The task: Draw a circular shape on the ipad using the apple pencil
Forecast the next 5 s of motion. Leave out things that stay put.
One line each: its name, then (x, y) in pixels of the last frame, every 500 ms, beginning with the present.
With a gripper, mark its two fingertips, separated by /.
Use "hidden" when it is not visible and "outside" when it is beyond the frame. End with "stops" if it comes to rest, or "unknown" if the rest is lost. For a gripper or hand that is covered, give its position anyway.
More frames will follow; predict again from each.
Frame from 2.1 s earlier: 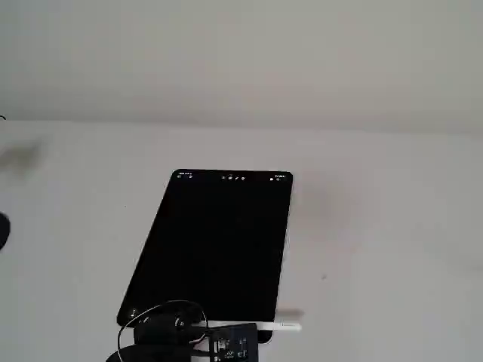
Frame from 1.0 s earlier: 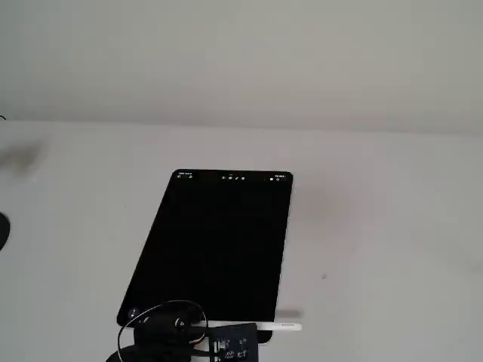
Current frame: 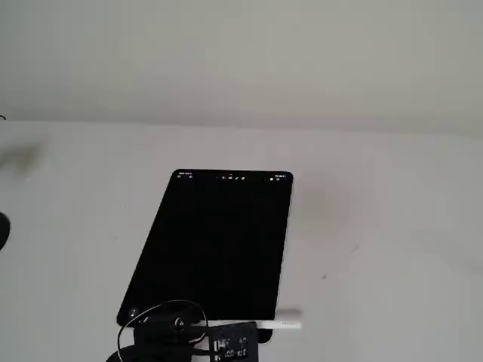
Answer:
white Apple Pencil: (229, 324) (217, 266) (213, 234) (210, 201) (209, 183) (209, 185) (198, 187) (188, 192) (191, 193) (205, 187) (203, 185)
black robot gripper: (180, 317)/(180, 326) (178, 291)/(186, 299) (188, 262)/(196, 267) (198, 233)/(207, 235) (204, 215)/(214, 216) (206, 216)/(216, 216) (196, 218)/(207, 217) (187, 224)/(198, 222) (192, 225)/(203, 223) (206, 219)/(217, 217) (205, 217)/(215, 215)

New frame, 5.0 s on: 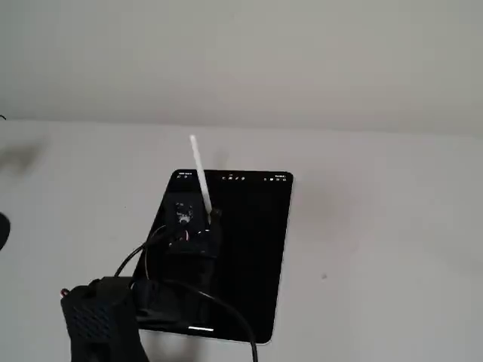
white Apple Pencil: (203, 185) (198, 183) (196, 183) (196, 183) (205, 180) (224, 173) (233, 177) (222, 202) (224, 262) (230, 317) (232, 332)
black robot gripper: (205, 217)/(215, 215) (199, 216)/(210, 213) (198, 215)/(208, 213) (198, 215)/(208, 213) (200, 212)/(210, 212) (202, 197)/(210, 202) (194, 190)/(199, 199) (173, 205)/(175, 215) (174, 260)/(175, 270) (180, 311)/(180, 320) (182, 325)/(182, 334)

